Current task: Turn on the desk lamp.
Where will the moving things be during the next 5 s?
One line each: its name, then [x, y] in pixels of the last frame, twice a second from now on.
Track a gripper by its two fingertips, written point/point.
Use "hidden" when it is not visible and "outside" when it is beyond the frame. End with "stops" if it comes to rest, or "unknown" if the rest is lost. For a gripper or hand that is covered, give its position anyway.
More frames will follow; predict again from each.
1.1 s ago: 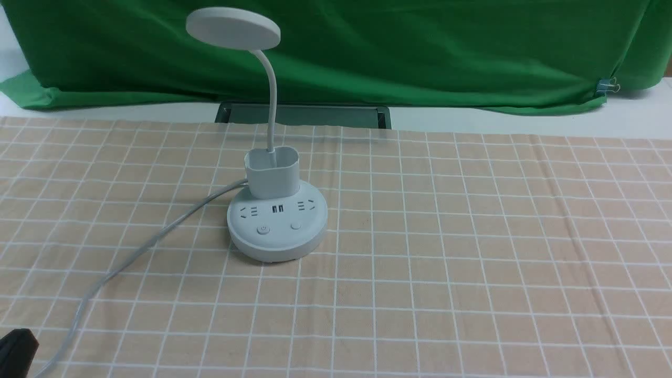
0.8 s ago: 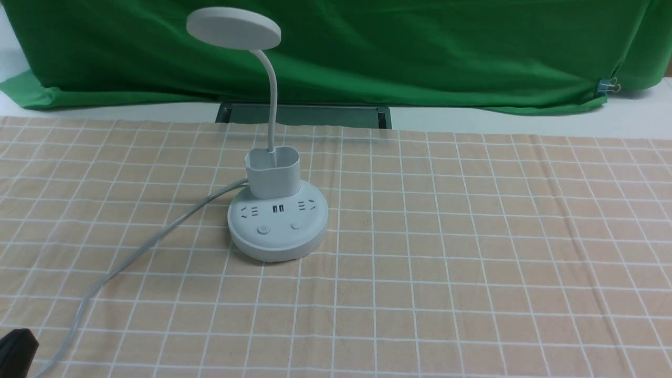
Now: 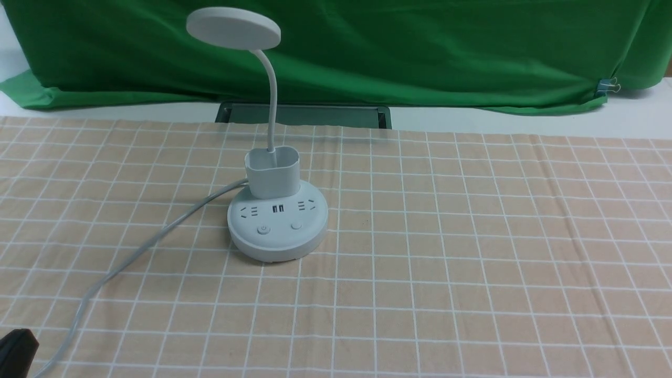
robot's left gripper: [33, 337]/[33, 337] outside outside [129, 257]/[129, 257] [293, 263]/[293, 263] [314, 200]/[314, 200] [313, 219]/[314, 219] [315, 220]/[315, 220] [313, 217]/[314, 217] [323, 308]/[324, 308] [221, 224]/[221, 224]

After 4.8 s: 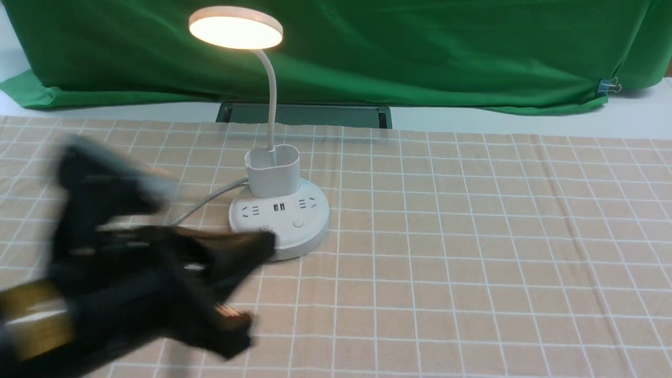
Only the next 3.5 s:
robot's left gripper: [276, 249]/[276, 249] [183, 253]/[183, 253] [143, 226]/[143, 226] outside [34, 338]/[34, 338] stops

